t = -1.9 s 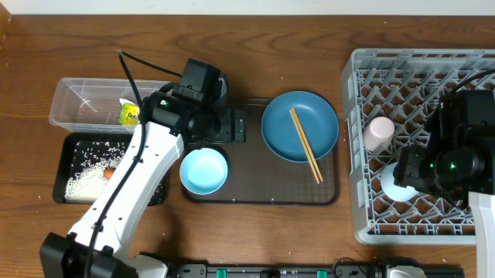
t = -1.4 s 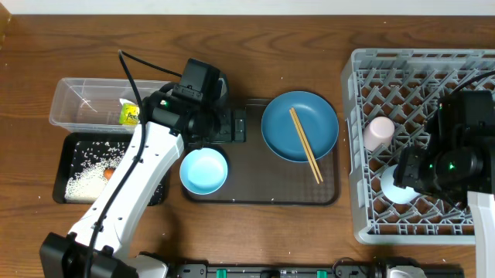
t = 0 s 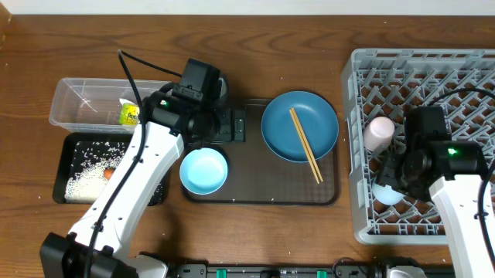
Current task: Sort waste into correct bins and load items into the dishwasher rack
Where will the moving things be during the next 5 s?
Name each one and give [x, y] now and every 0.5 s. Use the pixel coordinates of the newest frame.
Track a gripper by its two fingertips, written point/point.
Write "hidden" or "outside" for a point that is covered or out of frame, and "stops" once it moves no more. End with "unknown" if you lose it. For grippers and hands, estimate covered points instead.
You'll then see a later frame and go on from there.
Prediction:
light blue cup: [388, 189] [381, 195] stops
robot's left gripper: [207, 131]/[244, 130] [207, 131]/[244, 130] [207, 132]/[244, 130] [207, 131]/[244, 130] [207, 131]/[244, 130] [207, 131]/[244, 130] [207, 132]/[244, 130] [207, 132]/[244, 130] [208, 126]/[245, 124] [127, 140]/[165, 125] [96, 155]/[129, 130]
robot's right gripper: [382, 177]/[407, 187] [375, 175]/[414, 189] [372, 174]/[409, 187] [338, 158]/[363, 161] [306, 150]/[327, 144] [284, 142]/[304, 133] [288, 133]/[305, 127] [287, 137]/[303, 132] [271, 144]/[285, 139] [249, 152]/[263, 146] [221, 159]/[235, 151]

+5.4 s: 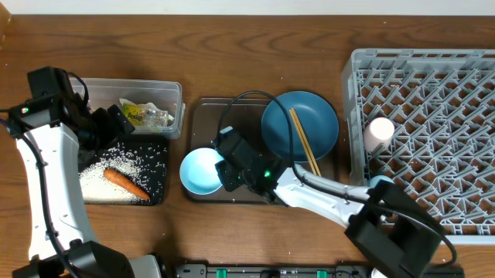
light blue bowl: [203, 171] [205, 179] [205, 173] [257, 137] [367, 90] [417, 76] [406, 76] [404, 78] [385, 78] [381, 88] [381, 91]
robot's right gripper: [217, 170]/[230, 162] [223, 166]/[223, 166] [219, 162]/[219, 162] [263, 122]/[263, 122] [420, 87]/[420, 87] [432, 67]/[432, 67] [418, 62]/[418, 62] [411, 66]/[411, 66] [383, 67]/[389, 62] [381, 71]/[407, 54] [377, 83]/[401, 62]

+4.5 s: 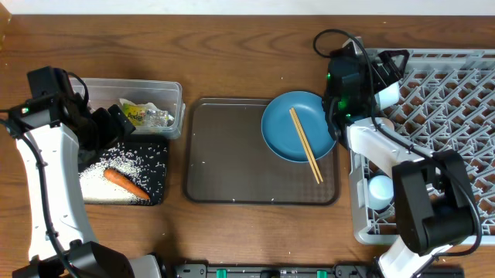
light blue bowl: [381, 88] [381, 91] hidden hidden hidden [373, 99] stops
robot's right gripper: [381, 71]/[407, 54] [377, 83]/[401, 62] [362, 99]/[393, 81] [352, 84]/[393, 73] [334, 112]/[363, 108] [298, 127]/[315, 123] [287, 145]/[302, 141] [292, 147]/[301, 145] [292, 143]/[302, 140] stops

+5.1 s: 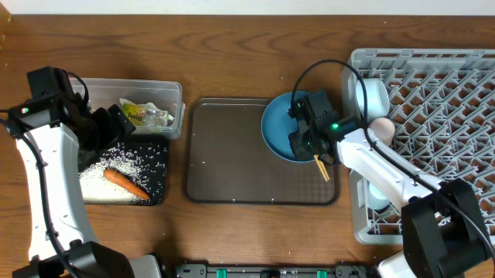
wooden chopstick: [310, 145] [309, 145] [309, 145] [309, 145] [306, 146] [305, 146] [302, 146] [298, 145] [295, 143] [328, 144] [370, 145]
robot's right gripper: [292, 145]/[305, 140] [294, 148]/[307, 142] [295, 150]/[309, 144] [296, 154]/[310, 148] [298, 151]/[306, 148] [299, 151]/[306, 148] [300, 150]/[304, 149] [301, 149]/[302, 148] [295, 146]/[296, 146] [354, 129]/[354, 129] [423, 139]/[423, 139]

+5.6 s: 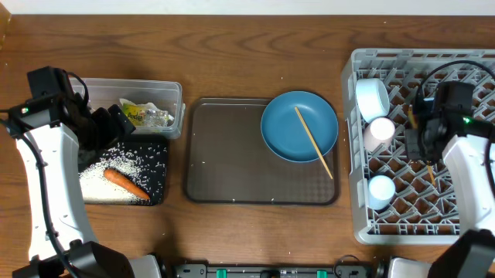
wooden chopstick: [422, 146] [401, 161] [401, 162] [401, 162] hidden [401, 162] stops
wooden chopstick: [314, 143] [314, 143] [314, 143] [314, 143] [314, 143] [314, 143] [315, 147] [360, 127] [391, 128] [416, 136] [420, 148]
robot's right gripper: [418, 147]/[425, 146] [406, 142]/[435, 142] [369, 123]/[404, 123] [331, 129]/[344, 126] [298, 132]/[314, 127] [301, 142]/[312, 139] [310, 147]/[311, 147] [354, 126]/[355, 126] [428, 130]/[429, 130] [430, 136]/[431, 136] [418, 137]/[419, 137]

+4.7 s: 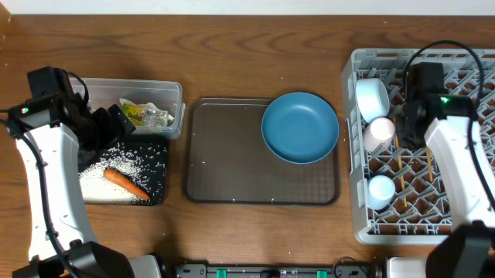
wooden chopstick: [425, 139] [416, 154] [412, 161] stops
dark blue plate: [300, 127] [300, 127] [300, 127] [300, 127] [300, 127] [300, 127] [299, 127] [294, 127] [289, 128] [284, 131] [273, 150]
robot's right gripper: [424, 136]/[424, 136] [404, 140]/[431, 135] [399, 139]/[428, 135] [357, 127]/[397, 125] [316, 126]/[332, 125] [313, 145]/[328, 149] [317, 153]/[328, 157] [312, 152]/[321, 155] [305, 154]/[315, 158] stops

